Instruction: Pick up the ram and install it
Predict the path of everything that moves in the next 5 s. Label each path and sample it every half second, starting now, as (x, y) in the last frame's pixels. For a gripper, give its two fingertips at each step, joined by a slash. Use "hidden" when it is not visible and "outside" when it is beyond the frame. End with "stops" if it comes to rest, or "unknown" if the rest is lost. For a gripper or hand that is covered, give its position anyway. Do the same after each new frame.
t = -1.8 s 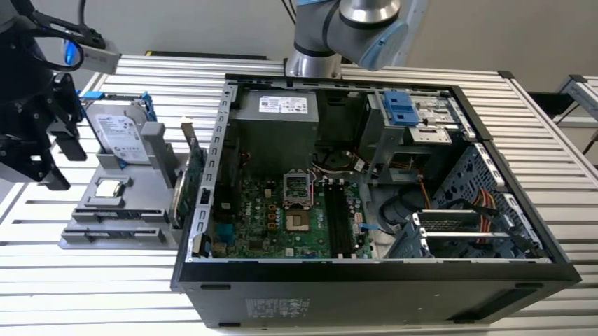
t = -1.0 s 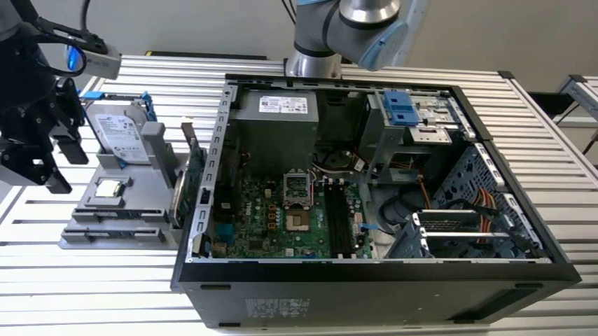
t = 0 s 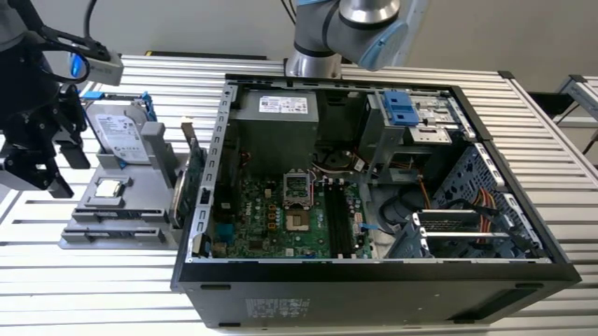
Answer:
gripper: (84, 152)/(53, 204) (85, 154)/(54, 206) (87, 156)/(56, 208) (88, 158)/(58, 210) (90, 159)/(60, 211) (91, 159)/(61, 211) (92, 161)/(63, 213) stops

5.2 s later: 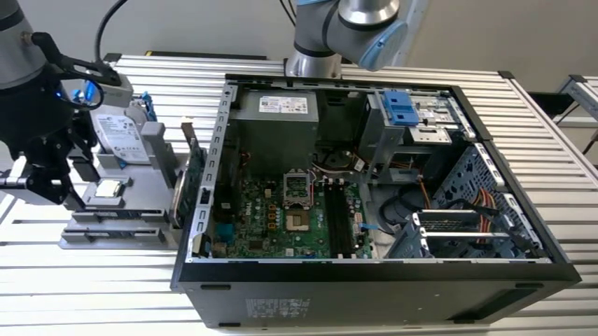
gripper: (95, 165)/(67, 216) (96, 167)/(68, 218) (96, 168)/(68, 219) (97, 169)/(69, 220) (97, 169)/(69, 220) (97, 170)/(70, 221) (98, 171)/(71, 222) (100, 173)/(73, 224) (101, 175)/(74, 225) stops

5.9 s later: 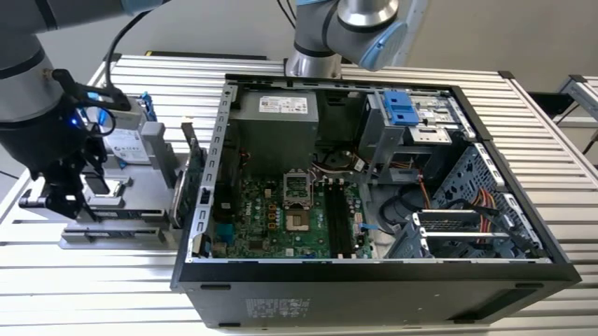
gripper: (105, 179)/(80, 229) (106, 179)/(81, 230) (107, 181)/(83, 231) (108, 183)/(84, 233) (109, 184)/(85, 234) (110, 186)/(86, 235) (111, 187)/(87, 237) (111, 189)/(88, 239) (112, 192)/(89, 242) (112, 195)/(89, 245) (114, 198)/(91, 248)

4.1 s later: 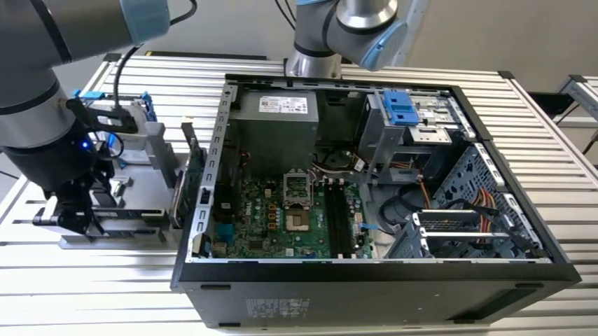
gripper: (112, 193)/(89, 243) (113, 196)/(89, 246) (114, 199)/(91, 249) (116, 201)/(93, 250) (117, 203)/(95, 252) (118, 204)/(96, 253) stops

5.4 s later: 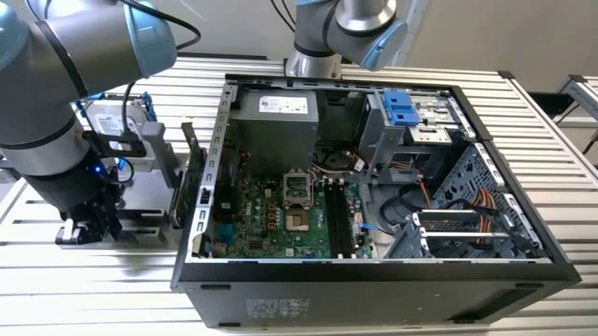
gripper: (120, 208)/(100, 257) (120, 208)/(100, 257) (120, 208)/(100, 257) (120, 208)/(100, 257) (120, 208)/(100, 257) (113, 236)/(113, 236) stops

